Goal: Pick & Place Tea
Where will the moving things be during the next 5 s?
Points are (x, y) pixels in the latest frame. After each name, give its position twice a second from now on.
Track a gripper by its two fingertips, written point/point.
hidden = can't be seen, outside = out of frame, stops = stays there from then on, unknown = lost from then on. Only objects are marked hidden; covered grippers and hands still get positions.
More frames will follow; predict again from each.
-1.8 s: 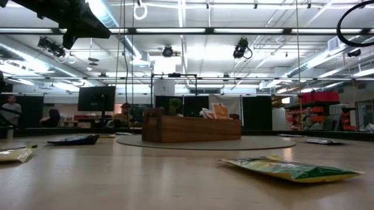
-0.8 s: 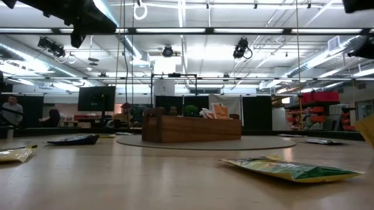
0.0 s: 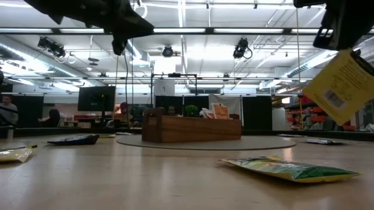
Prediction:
yellow tea packet: (342, 87) (307, 70) (272, 52) (255, 43) (249, 41) (246, 39) (245, 35) (245, 32) (245, 31) (248, 35) (252, 44)
robot's left gripper: (154, 33)/(155, 29) (187, 32)/(186, 20) (206, 32)/(204, 17) (215, 45)/(215, 32) (228, 42)/(228, 27) (226, 44)/(226, 34) (225, 42)/(225, 42) (225, 45)/(225, 44) (228, 39)/(228, 38) (227, 33)/(228, 27) (210, 22)/(211, 16)
robot's right gripper: (339, 47)/(339, 47) (297, 44)/(297, 44) (266, 26)/(266, 26) (251, 13)/(251, 13) (249, 15)/(249, 15) (243, 9)/(243, 9) (238, 4)/(238, 7) (260, 1)/(257, 22) (259, 17)/(258, 29) (257, 26)/(257, 26) (269, 37)/(269, 37)

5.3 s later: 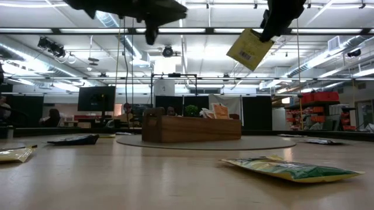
yellow tea packet: (250, 49) (231, 56) (212, 64) (203, 85) (197, 99) (193, 102) (196, 107) (196, 110) (195, 112) (194, 117) hidden
robot's left gripper: (185, 16)/(185, 11) (149, 14)/(149, 10) (132, 12)/(132, 8) (119, 13)/(119, 9) (118, 14)/(118, 10) (117, 16)/(118, 11) stops
robot's right gripper: (262, 42)/(262, 42) (241, 48)/(241, 48) (220, 56)/(220, 56) (212, 78)/(212, 78) (208, 94)/(208, 94) (202, 94)/(202, 94) (205, 99)/(205, 99) (202, 101)/(202, 101) (208, 106)/(208, 106) (195, 102)/(195, 102) (195, 102)/(191, 100)

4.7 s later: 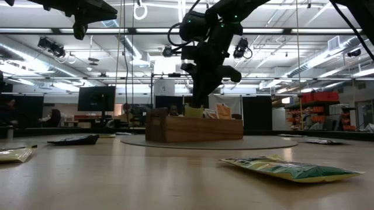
green and yellow tea packet: (289, 169) (289, 169) (289, 169) (289, 169) (289, 169) (289, 169) (289, 169) (289, 169) (268, 159) (264, 161) (233, 142)
robot's left gripper: (117, 17)/(117, 13) (117, 17)/(117, 13) (116, 20)/(117, 16) (115, 23)/(116, 19) (115, 25)/(115, 21) (114, 22)/(114, 18) (114, 23)/(114, 19) (113, 25)/(113, 21) stops
robot's right gripper: (197, 103)/(195, 102) (191, 100)/(187, 97) (189, 82)/(185, 82) (211, 59)/(202, 66) (232, 37)/(219, 55) (261, 89)/(244, 106) (270, 119)/(249, 131) (271, 157)/(252, 159) (272, 183)/(271, 183) (247, 145)/(247, 145) (223, 108)/(223, 108)

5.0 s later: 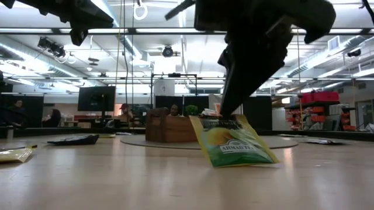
green and yellow tea packet: (233, 141) (238, 159) (238, 159) (234, 158) (238, 153) (224, 143) (213, 147) (213, 153) (213, 152) (212, 149) (200, 124)
robot's right gripper: (223, 110)/(223, 110) (233, 128)/(232, 127) (235, 129)/(230, 136) (251, 170)/(245, 167) (253, 174)/(253, 174) (226, 125)/(226, 125) (208, 92)/(208, 92) (217, 120)/(215, 124) (230, 164)/(228, 161) (232, 168)/(231, 166) (206, 126)/(206, 126)

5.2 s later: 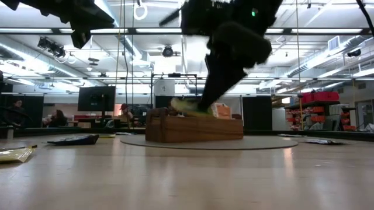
green and yellow tea packet: (192, 109) (182, 62) (162, 36) (157, 31) (156, 30) (155, 30) (155, 34) (169, 52) (181, 77) (196, 97) (197, 110)
robot's left gripper: (114, 27)/(113, 22) (108, 19)/(108, 13) (119, 24)/(122, 5) (130, 36)/(136, 10) (141, 43)/(147, 16) (142, 31)/(143, 25) (143, 29)/(143, 28) (158, 45)/(158, 44) (171, 67)/(171, 67) (193, 79)/(193, 79) (190, 96)/(190, 96)
robot's right gripper: (201, 106)/(201, 106) (191, 65)/(191, 65) (168, 35)/(168, 35) (165, 32)/(165, 32) (163, 32)/(163, 32) (163, 33)/(163, 33) (175, 34)/(176, 35) (212, 44)/(216, 51) (244, 32)/(251, 41) (267, 46)/(275, 54) (273, 51)/(280, 57)

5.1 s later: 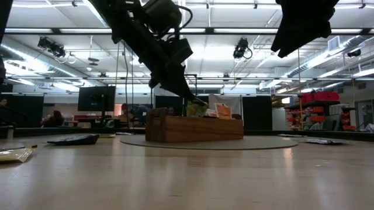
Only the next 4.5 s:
robot's left gripper: (191, 99)/(191, 99) (195, 100)/(196, 100) (194, 102)/(201, 97) (191, 72)/(196, 64) (170, 26)/(172, 17) (136, 7)/outside (100, 57)/(103, 49) (92, 92)/(100, 86) (97, 112)/(109, 105) (94, 131)/(112, 123)
robot's right gripper: (272, 51)/(279, 57) (273, 52)/(280, 57) (273, 52)/(280, 57) (269, 51)/(276, 56) (252, 43)/(257, 51) (235, 38)/(239, 48) (229, 43)/(236, 54) (232, 46)/(238, 56) (235, 54)/(241, 62) (236, 55)/(241, 63)

